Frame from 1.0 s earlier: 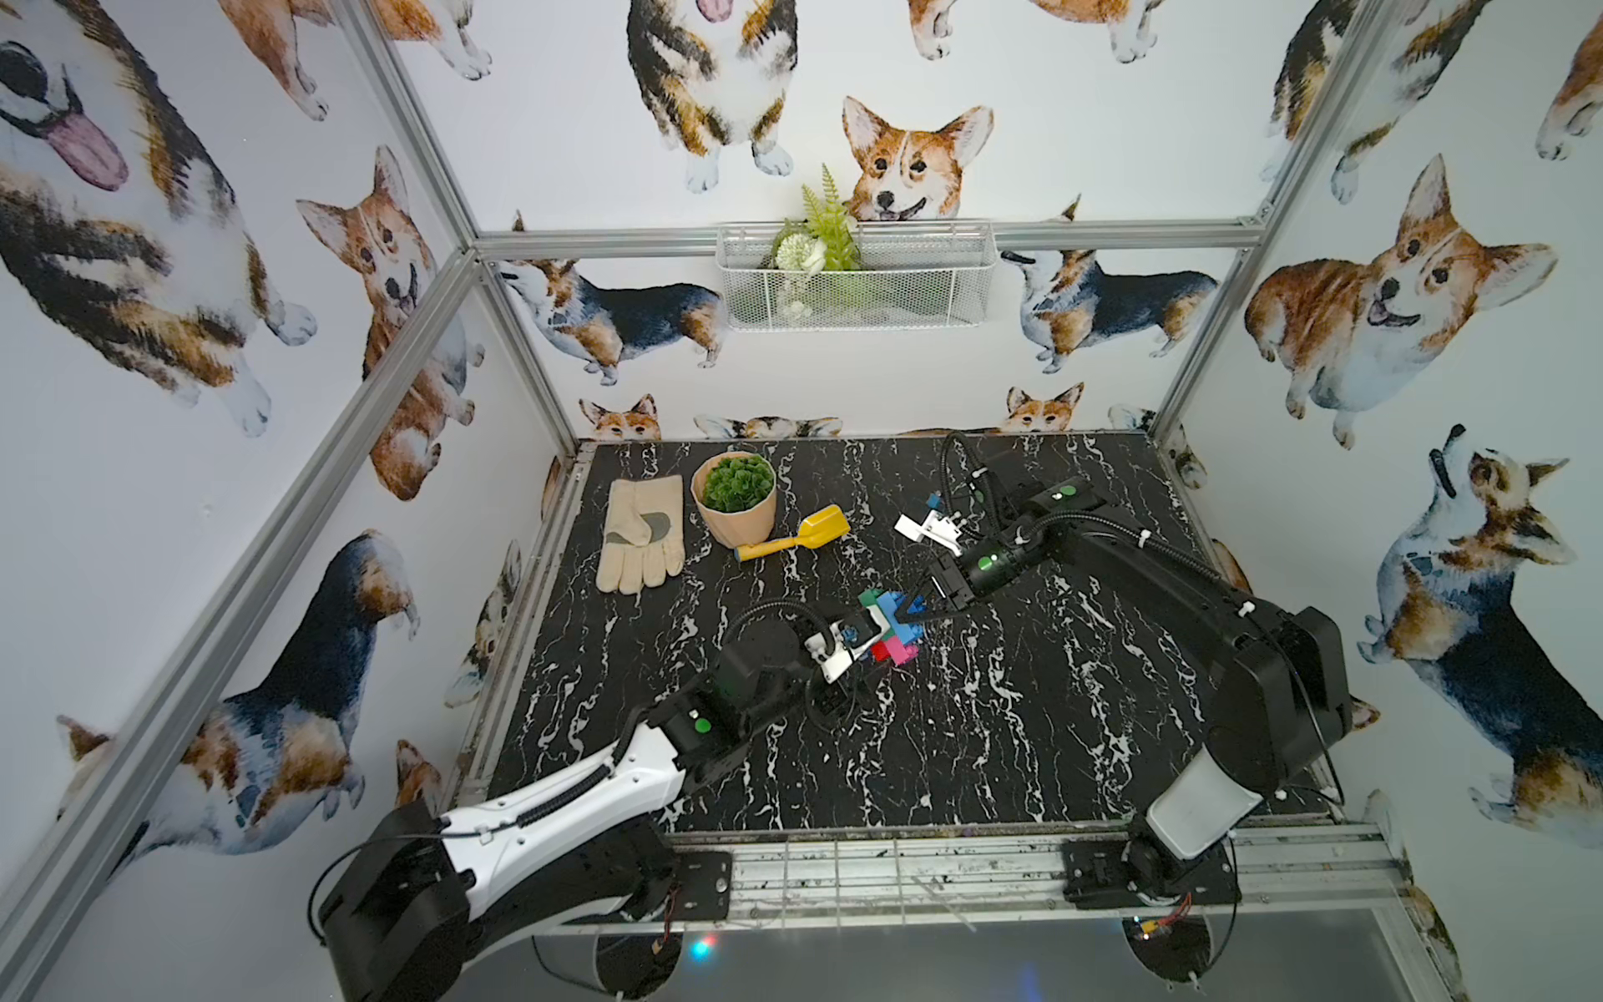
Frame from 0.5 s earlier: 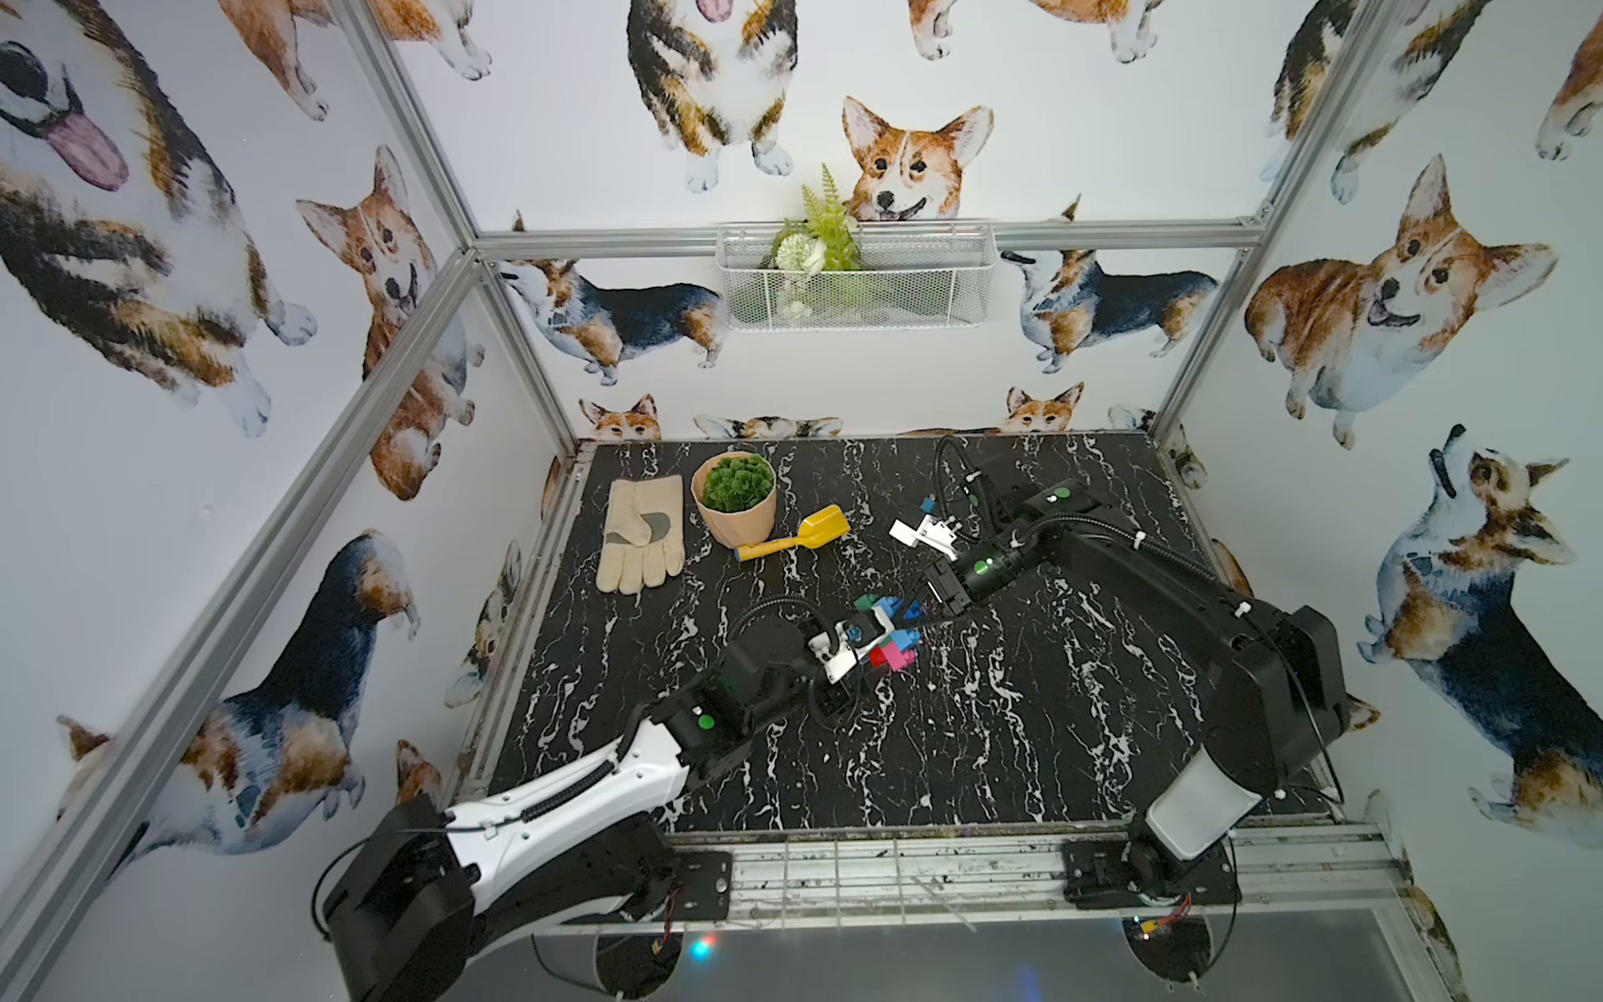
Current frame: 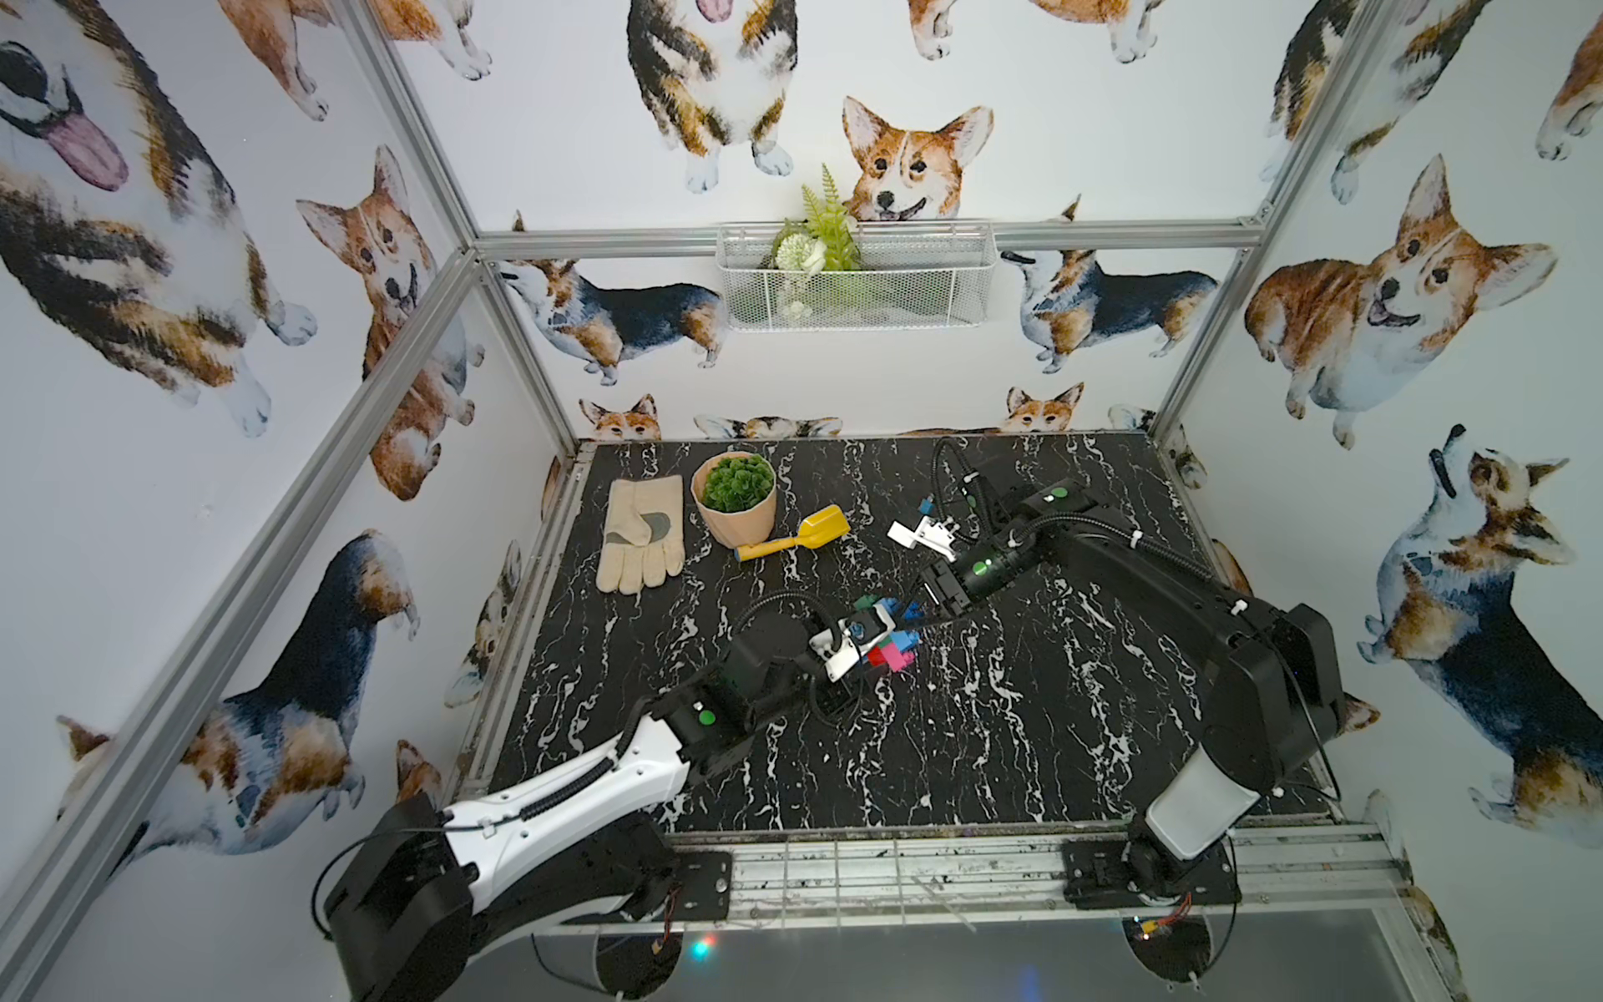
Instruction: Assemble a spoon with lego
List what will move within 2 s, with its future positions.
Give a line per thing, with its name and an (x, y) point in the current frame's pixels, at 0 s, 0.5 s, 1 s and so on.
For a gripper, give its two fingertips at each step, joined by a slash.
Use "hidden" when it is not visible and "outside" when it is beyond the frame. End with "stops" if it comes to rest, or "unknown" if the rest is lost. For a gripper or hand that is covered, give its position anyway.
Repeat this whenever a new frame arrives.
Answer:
multicolored lego assembly: (874, 644) (878, 664) (885, 689) stops
left gripper: (877, 616)/(894, 639) (887, 634)/(904, 656) (903, 659)/(917, 681) (902, 664)/(914, 686) (722, 607)/(751, 611)
right gripper: (907, 609)/(917, 624) (970, 544)/(978, 560) (986, 548)/(994, 565) (1012, 551)/(1019, 569) (1077, 605)/(1101, 598)

